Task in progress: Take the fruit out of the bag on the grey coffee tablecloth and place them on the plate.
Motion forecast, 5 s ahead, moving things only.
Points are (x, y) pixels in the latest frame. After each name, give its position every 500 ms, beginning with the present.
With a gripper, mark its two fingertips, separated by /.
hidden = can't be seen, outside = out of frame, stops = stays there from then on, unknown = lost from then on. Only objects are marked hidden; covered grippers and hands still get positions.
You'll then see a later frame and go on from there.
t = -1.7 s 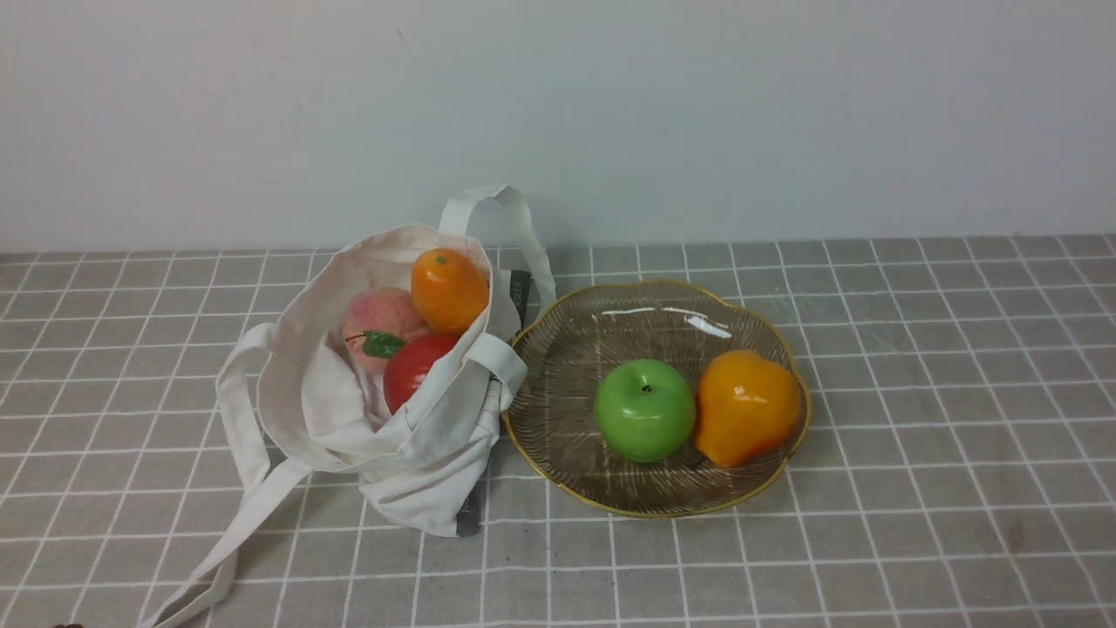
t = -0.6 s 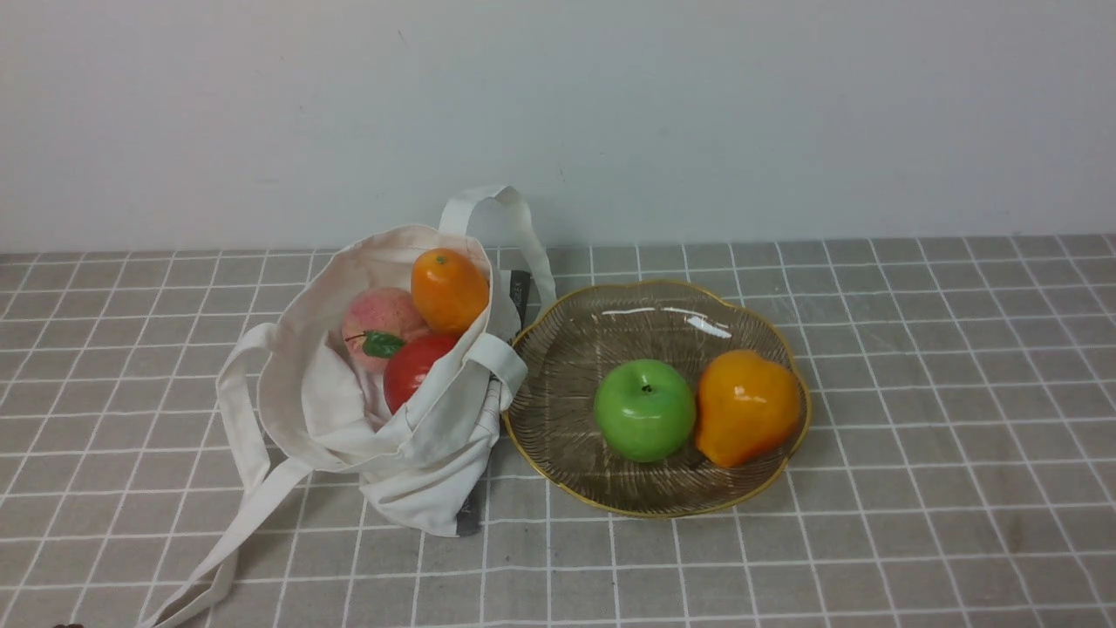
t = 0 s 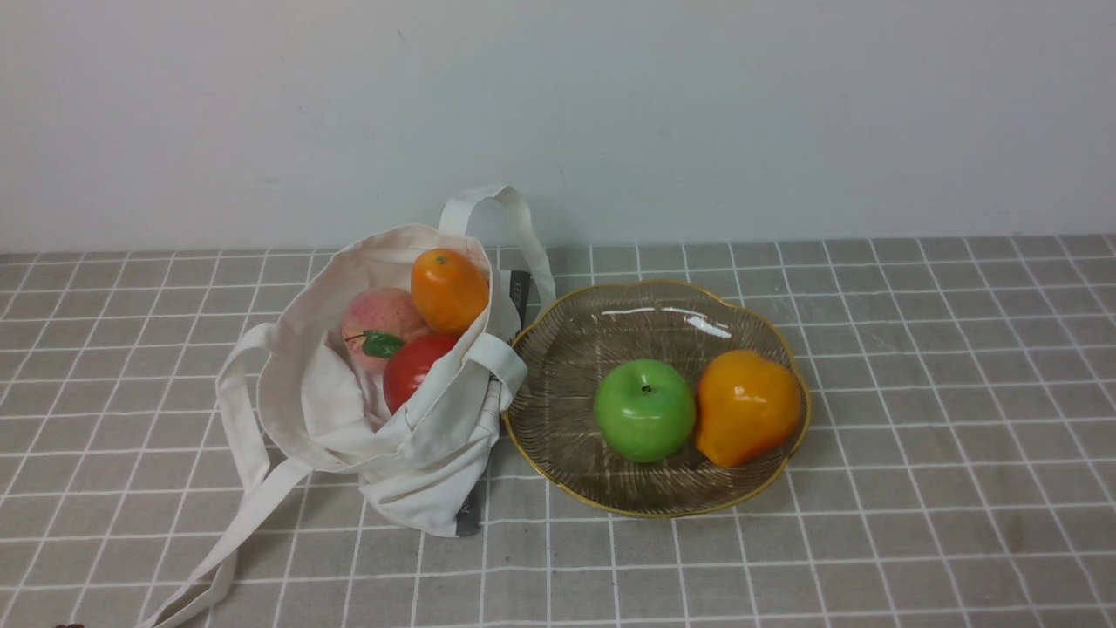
orange mango: (450, 295) (450, 295) (450, 295) (450, 295) (450, 295) (450, 295) (445, 291) (434, 280) (472, 292) (584, 336) (603, 365)
green apple: (645, 410) (645, 410) (645, 410) (645, 410) (645, 410) (645, 410) (645, 410) (645, 410) (648, 408) (654, 404) (636, 338)
yellow-orange pear: (746, 406) (746, 406) (746, 406) (746, 406) (746, 406) (746, 406) (746, 406) (746, 406) (748, 404) (754, 397) (733, 370)
robot's left gripper: outside (155, 608)/(155, 608) (142, 532)/(142, 532) (160, 549)/(160, 549) (389, 351)/(390, 351) (393, 293)/(437, 299) (410, 267)/(486, 275) (427, 283)/(481, 289) (344, 191)/(409, 204) (535, 295)/(596, 306) (574, 312)/(636, 328)

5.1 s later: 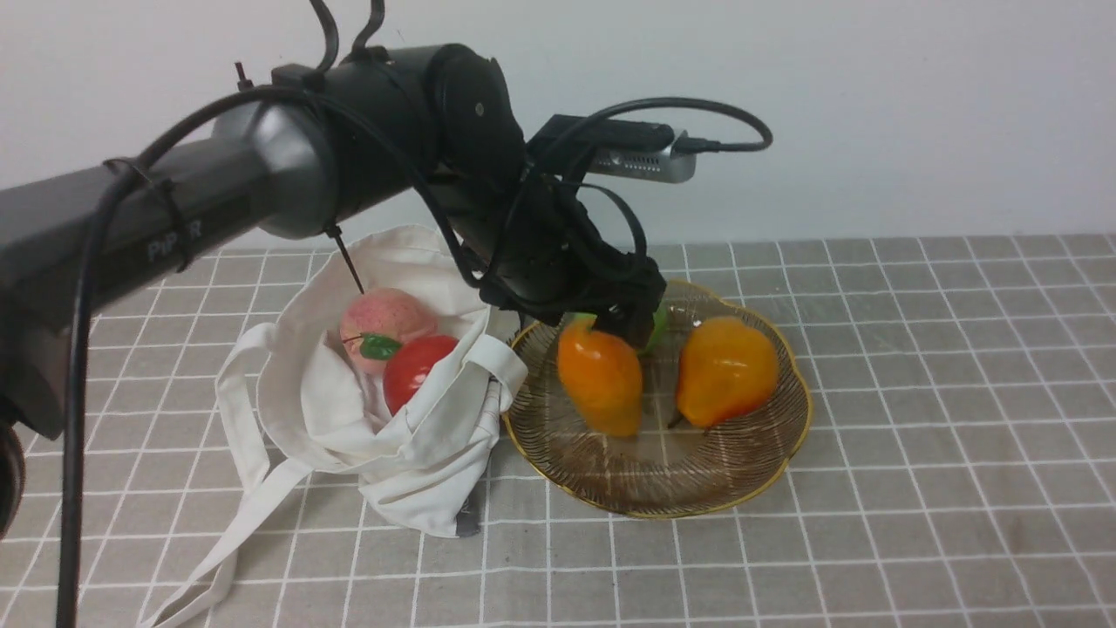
orange mango: (600, 375) (600, 440) stops
green apple: (628, 323) (593, 344) (593, 349) stops
robot's left gripper: (570, 314)/(642, 332) (588, 196)/(633, 208) (501, 135)/(501, 135) (295, 474)/(295, 474) (109, 508)/(109, 508) (150, 558)/(150, 558) (137, 614)/(137, 614) outside outside stops

